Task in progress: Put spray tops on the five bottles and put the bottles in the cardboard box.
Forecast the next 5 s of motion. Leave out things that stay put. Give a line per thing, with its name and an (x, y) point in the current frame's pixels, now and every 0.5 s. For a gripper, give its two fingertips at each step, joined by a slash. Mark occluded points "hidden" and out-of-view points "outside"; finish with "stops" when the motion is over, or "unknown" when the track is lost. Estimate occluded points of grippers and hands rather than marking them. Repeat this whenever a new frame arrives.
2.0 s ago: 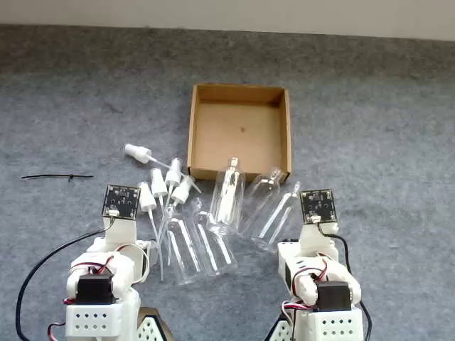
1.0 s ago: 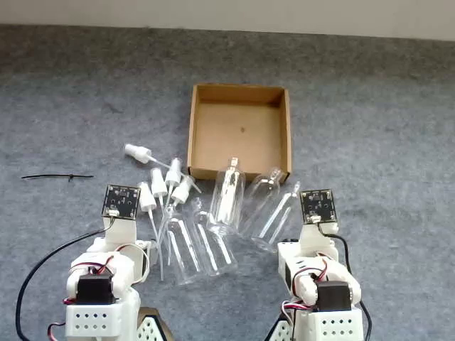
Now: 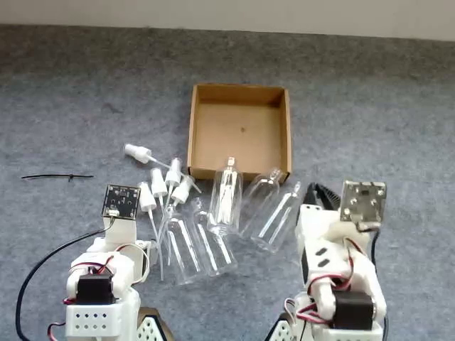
clear plastic bottle: (277, 220) (277, 216) (283, 213) (308, 213) (325, 213) hidden hidden hidden (366, 215) (354, 214) (351, 214)
left gripper: (124, 239)/(131, 239) (124, 239)/(131, 239) (124, 239)/(131, 239) (124, 239)/(131, 239) (124, 239)/(131, 239) (124, 239)/(131, 239) (124, 239)/(131, 239) (113, 227)/(120, 228) (85, 198)/(93, 200) (76, 161)/(101, 160) (112, 156)/(141, 145)
right gripper: (311, 185)/(317, 184) (287, 196)/(307, 202) (273, 206)/(302, 217) (295, 210)/(322, 216) (315, 213)/(345, 210) (339, 215)/(369, 210) (342, 208)/(372, 202) (342, 209)/(372, 199) (344, 208)/(374, 194) (328, 209)/(355, 190) (323, 210)/(350, 189)

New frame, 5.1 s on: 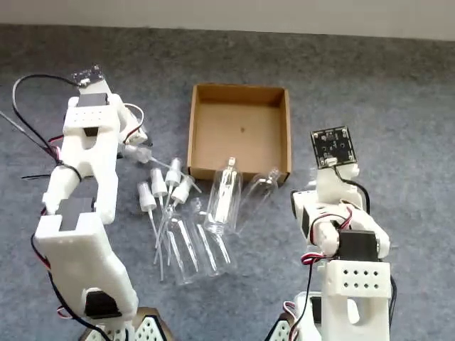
clear plastic bottle: (351, 214) (337, 215) (317, 212) (287, 203) (257, 193) stops
white spray top: (151, 159) (150, 162) (155, 150) (170, 117) (185, 84) (167, 101) (233, 86) (290, 80) (295, 76) (297, 75) (298, 84)
left gripper: (121, 156)/(150, 143) (130, 156)/(150, 146) (142, 138)/(159, 132) (160, 95)/(184, 96) (178, 53)/(209, 59) (160, 71)/(190, 77) (230, 54)/(259, 63) (292, 47)/(320, 59) (297, 42)/(328, 53) (298, 40)/(329, 51) (301, 50)/(330, 62)
right gripper: (323, 210)/(350, 189) (310, 212)/(336, 189) (291, 209)/(319, 186) (262, 200)/(294, 177) (234, 190)/(269, 168) (234, 190)/(269, 168) (234, 190)/(269, 168) (234, 190)/(269, 168) (234, 190)/(269, 168) (234, 189)/(271, 167) (234, 187)/(274, 167)

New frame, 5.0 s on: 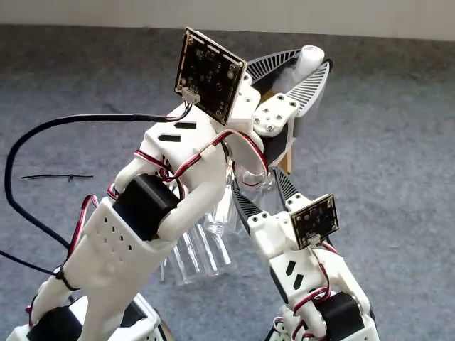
white spray top: (298, 84) (278, 104) (253, 148) (246, 134) (251, 129) (259, 141) stops
left gripper: (301, 50)/(330, 62) (275, 72)/(298, 83) (245, 122)/(271, 134) (231, 107)/(263, 120) (233, 97)/(272, 116) (235, 91)/(284, 118) (240, 88)/(280, 110) (256, 109)/(291, 133) (245, 103)/(287, 137) (227, 86)/(273, 123) (230, 89)/(272, 121)
right gripper: (234, 187)/(274, 167) (237, 185)/(274, 154) (235, 188)/(270, 156) (236, 178)/(273, 153) (237, 174)/(276, 152) (237, 174)/(277, 152) (237, 172)/(274, 152) stops

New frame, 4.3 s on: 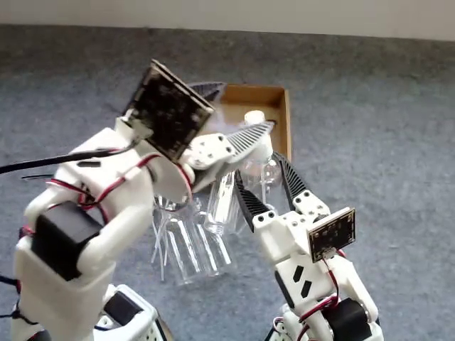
clear plastic bottle: (262, 185) (262, 186) (261, 187) (258, 175) (253, 144) (240, 105) (222, 117) (213, 141) (224, 114) (219, 89) (215, 90)
white spray top: (259, 143) (258, 144) (258, 145) (256, 133) (249, 102) (236, 66) (219, 77) (213, 102) (235, 77) (225, 61) (217, 61)
left gripper: (225, 85)/(274, 124) (229, 88)/(273, 122) (232, 91)/(272, 120) (224, 110)/(261, 137) (196, 156)/(236, 184) (177, 175)/(215, 206) (175, 164)/(212, 191) (174, 160)/(211, 184) (170, 159)/(211, 177) (118, 158)/(161, 161) (117, 156)/(160, 160)
right gripper: (237, 171)/(274, 152) (236, 173)/(273, 154) (235, 175)/(272, 156) (233, 163)/(269, 145) (229, 130)/(264, 115) (218, 94)/(251, 83) (199, 109)/(234, 96) (189, 131)/(225, 115) (206, 100)/(247, 92) (203, 76)/(237, 71) (198, 77)/(231, 70)

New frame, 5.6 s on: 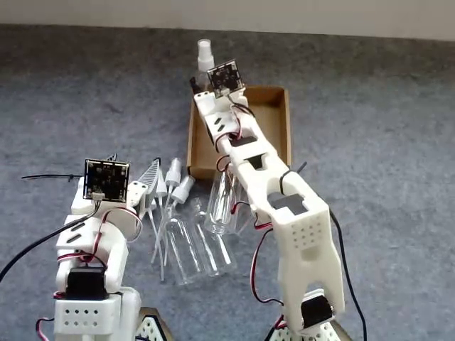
clear plastic bottle: (210, 91) (214, 91) (218, 92) (217, 93) (217, 93) (217, 94) (217, 94) (217, 94) (217, 94) (219, 95) (221, 96)
clear plastic bottle: (255, 202) (255, 202) (255, 202) (255, 202) (255, 202) (255, 202) (255, 202) (255, 202) (252, 203) (280, 213) (309, 222)
white spray top: (206, 62) (212, 61) (217, 64) (216, 64) (216, 65) (216, 65) (216, 65) (216, 65) (216, 65) (219, 68) (222, 69)
right gripper: (192, 79)/(223, 69) (195, 78)/(232, 68) (198, 82)/(239, 69) (201, 84)/(243, 72) (216, 110)/(256, 99) (230, 135)/(269, 126) (239, 178)/(275, 168) (243, 203)/(277, 198) (241, 205)/(272, 208) (268, 211)/(298, 213) (306, 219)/(335, 216)

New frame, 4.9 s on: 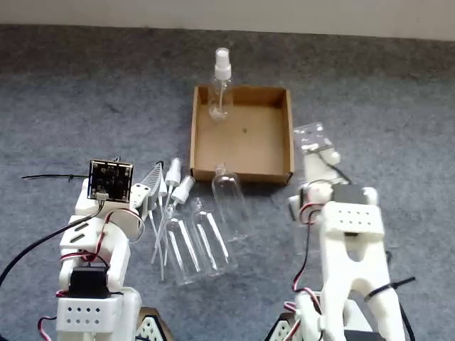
clear plastic bottle: (309, 222) hidden hidden hidden hidden hidden hidden hidden (384, 213) (345, 210) (330, 216)
left gripper: (119, 158)/(161, 162) (119, 158)/(161, 162) (119, 158)/(161, 162) (119, 158)/(161, 162) (119, 158)/(161, 162) (119, 158)/(161, 162) (119, 158)/(161, 162) (119, 158)/(161, 162) (94, 159)/(142, 163) (103, 185)/(146, 183) (118, 191)/(150, 189)
right gripper: (296, 218)/(326, 217) (348, 221)/(374, 212) (365, 217)/(392, 205) (359, 217)/(392, 200) (360, 210)/(395, 199) (360, 215)/(392, 198) (358, 218)/(388, 200) (355, 222)/(385, 201) (355, 186)/(389, 178) (318, 207)/(346, 188) (304, 214)/(329, 191)

